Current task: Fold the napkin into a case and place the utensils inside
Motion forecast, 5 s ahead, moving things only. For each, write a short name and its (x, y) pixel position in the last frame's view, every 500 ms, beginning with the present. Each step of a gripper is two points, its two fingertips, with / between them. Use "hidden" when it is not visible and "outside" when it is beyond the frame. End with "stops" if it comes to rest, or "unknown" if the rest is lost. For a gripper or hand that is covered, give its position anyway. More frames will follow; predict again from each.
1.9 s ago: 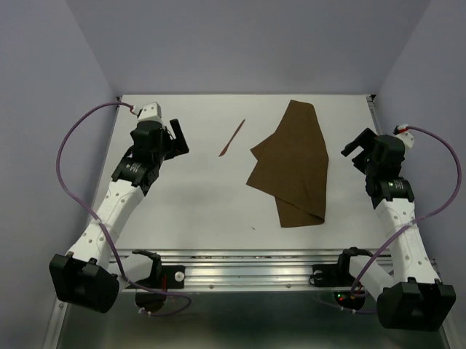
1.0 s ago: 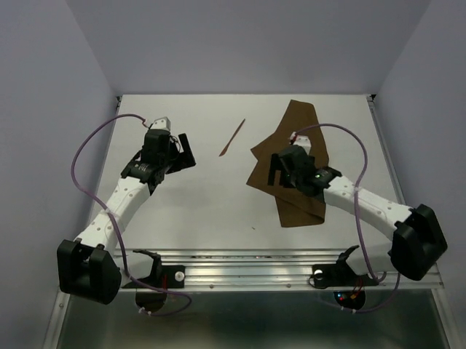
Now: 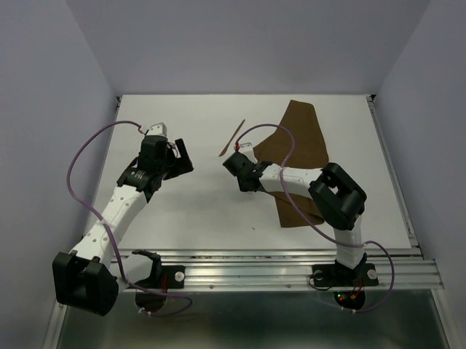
brown cloth napkin: (294, 167) (296, 166) (297, 165) (301, 167) (301, 167) (292, 167) (283, 168) (275, 169) stops
robot's left gripper: (168, 169)/(190, 163) (169, 174)/(191, 167) (176, 177)/(198, 171) (221, 178)/(241, 177) (257, 195)/(277, 196) (277, 195)/(285, 196) (250, 191)/(250, 191) (234, 184)/(247, 185) (216, 198)/(235, 196) (221, 212)/(234, 209) (231, 209)/(231, 209)
robot's right gripper: (249, 183)/(250, 183) (257, 171)/(257, 171) (308, 155)/(308, 155) (355, 179)/(355, 179) (347, 177)/(355, 184) (342, 175)/(352, 183) (331, 182)/(344, 191) (302, 192)/(316, 198) (303, 192)/(318, 199) stops

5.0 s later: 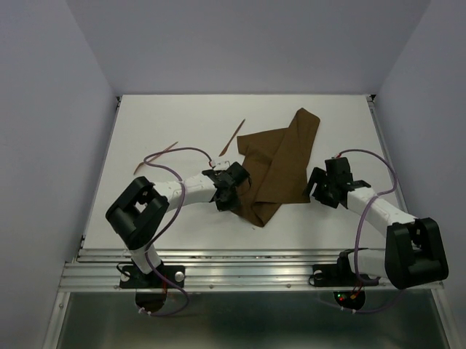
brown cloth napkin: (277, 168) (276, 167) (276, 167) (276, 167) (276, 167) (276, 167) (267, 150) (279, 120) (260, 132) (258, 174) (269, 177)
robot's left gripper: (232, 209)/(232, 209) (227, 206)/(227, 206) (227, 200)/(227, 200) (227, 200)/(227, 200) (228, 199)/(228, 199) (228, 199)/(228, 199) (208, 135)/(208, 135) (165, 85)/(165, 85) (128, 79)/(128, 79) (193, 93)/(193, 93) (209, 122)/(209, 122)
robot's right gripper: (304, 193)/(321, 200) (303, 194)/(320, 201) (298, 195)/(310, 199) (293, 193)/(303, 196) (296, 197)/(306, 200) (302, 200)/(302, 200) (329, 126)/(329, 126) (398, 68)/(398, 68) (407, 69)/(407, 69) (347, 106)/(347, 106) (343, 115)/(343, 115)

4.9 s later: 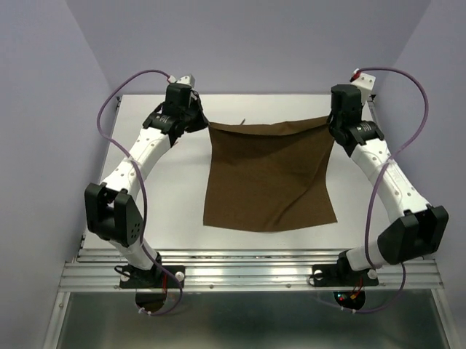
brown cloth napkin: (269, 177) (271, 175) (268, 171) (267, 173) (268, 182) (270, 186) (272, 189) (274, 191) (275, 193) stops
robot's left gripper: (207, 122)/(207, 122) (210, 130)/(210, 130) (199, 115)/(199, 115) (200, 128)/(200, 128) (202, 160)/(202, 160) (212, 199)/(212, 199) (208, 201)/(208, 201) (209, 204)/(209, 204) (210, 212)/(210, 212) stops
robot's right gripper: (343, 114)/(343, 114) (330, 120)/(330, 120) (326, 107)/(326, 107) (323, 117)/(323, 117) (332, 155)/(332, 155) (341, 177)/(341, 177) (343, 186)/(343, 186) (347, 198)/(347, 198) (348, 201)/(348, 201) (347, 208)/(347, 208) (345, 213)/(345, 214)

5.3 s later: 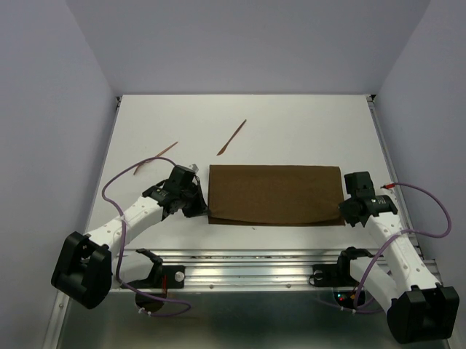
brown cloth napkin: (276, 196) (276, 196) (275, 196) (272, 197) (259, 202) (259, 202) (259, 202) (258, 202) (256, 201) stops
robot's left gripper: (209, 212)/(209, 212) (202, 211)/(213, 208) (225, 183)/(225, 183) (221, 192)/(221, 192) (222, 180)/(222, 180) (240, 176)/(240, 176) (241, 174)/(241, 174) (239, 174)/(239, 174) (235, 175)/(235, 175) (229, 173)/(229, 173) (207, 182)/(207, 182)
robot's right gripper: (344, 213)/(345, 214) (337, 203)/(348, 219) (327, 195)/(327, 195) (319, 195)/(319, 195) (300, 179)/(301, 179) (255, 175)/(255, 175) (257, 172)/(257, 172) (298, 170)/(298, 170) (317, 174)/(317, 174) (312, 160)/(313, 160) (303, 172)/(304, 172)

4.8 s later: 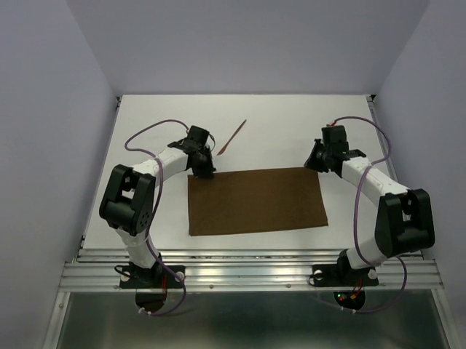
brown cloth napkin: (256, 201) (248, 198) stops
robot's left gripper: (214, 176)/(214, 176) (199, 181)/(199, 181) (193, 174)/(193, 174) (186, 176)/(186, 176) (187, 174)/(187, 174) (186, 168)/(186, 168) (184, 170)/(184, 170) (185, 175)/(185, 175) (181, 172)/(181, 172) (177, 185)/(177, 185) (181, 186)/(181, 186)
robot's right gripper: (305, 164)/(306, 165) (304, 178)/(305, 179) (303, 177)/(304, 177) (301, 177)/(302, 177) (295, 183)/(296, 183) (302, 181)/(303, 181) (305, 178)/(308, 179) (305, 180)/(316, 184) (306, 185)/(313, 187) (306, 184)/(311, 186) (307, 184)/(307, 184)

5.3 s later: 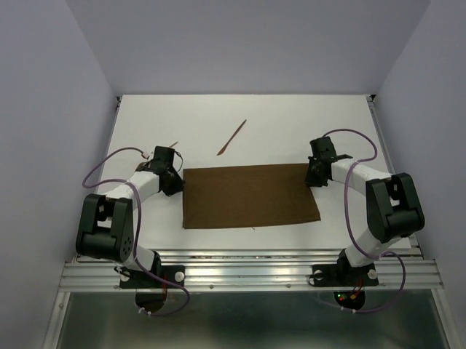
brown cloth napkin: (250, 196) (249, 196) (251, 196) (255, 196) (264, 196) (257, 198) (251, 198) (247, 199) (246, 200) stops
robot's left gripper: (181, 189)/(181, 189) (179, 189)/(182, 187) (184, 192)/(184, 192) (198, 189)/(198, 189) (211, 191)/(211, 191) (221, 192)/(221, 192) (210, 190)/(210, 190) (213, 190)/(213, 190) (217, 191)/(217, 191) (211, 193)/(211, 193) (207, 198)/(207, 198)
robot's right gripper: (307, 184)/(308, 184) (307, 184)/(310, 184) (309, 185)/(309, 185) (314, 183)/(314, 183) (308, 176)/(308, 176) (274, 178)/(274, 178) (249, 182)/(249, 182) (237, 181)/(237, 181) (232, 184)/(232, 184) stops

